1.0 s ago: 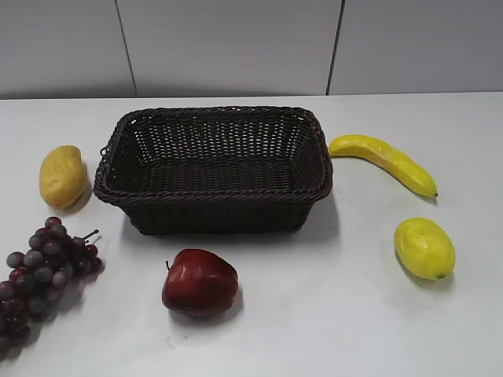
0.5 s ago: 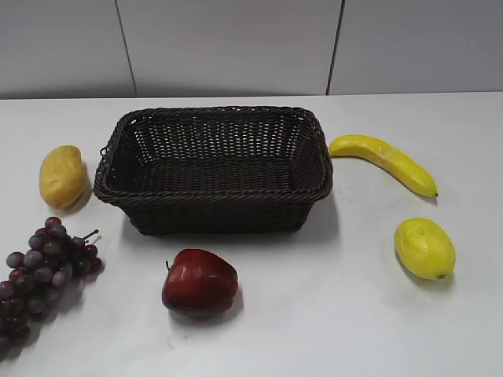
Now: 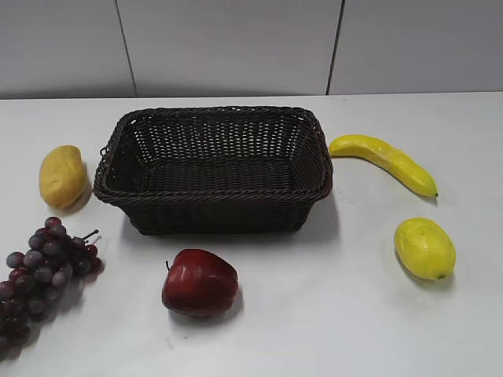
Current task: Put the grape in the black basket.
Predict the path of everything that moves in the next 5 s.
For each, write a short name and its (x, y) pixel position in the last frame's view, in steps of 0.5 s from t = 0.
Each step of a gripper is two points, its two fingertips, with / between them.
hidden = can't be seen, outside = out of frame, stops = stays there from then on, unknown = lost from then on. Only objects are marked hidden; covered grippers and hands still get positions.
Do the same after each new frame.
bunch of purple grapes: (41, 279) (41, 279) (41, 279) (40, 278) (39, 275) (31, 212) (21, 77) (80, 47) (161, 85) (195, 156) (215, 177)
robot's left gripper: outside outside outside (11, 278)/(56, 289) (31, 301)/(64, 308) (28, 268)/(54, 272) outside/(15, 46) outside (183, 79)/(205, 79) (182, 131)/(219, 135) (161, 80)/(203, 86)

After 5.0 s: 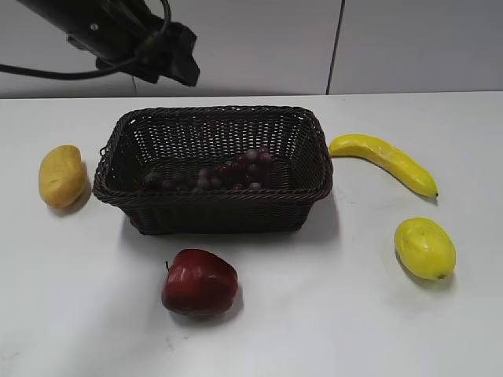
robot's left gripper: (167, 88)/(208, 94) (34, 20)/(85, 33) outside outside stops

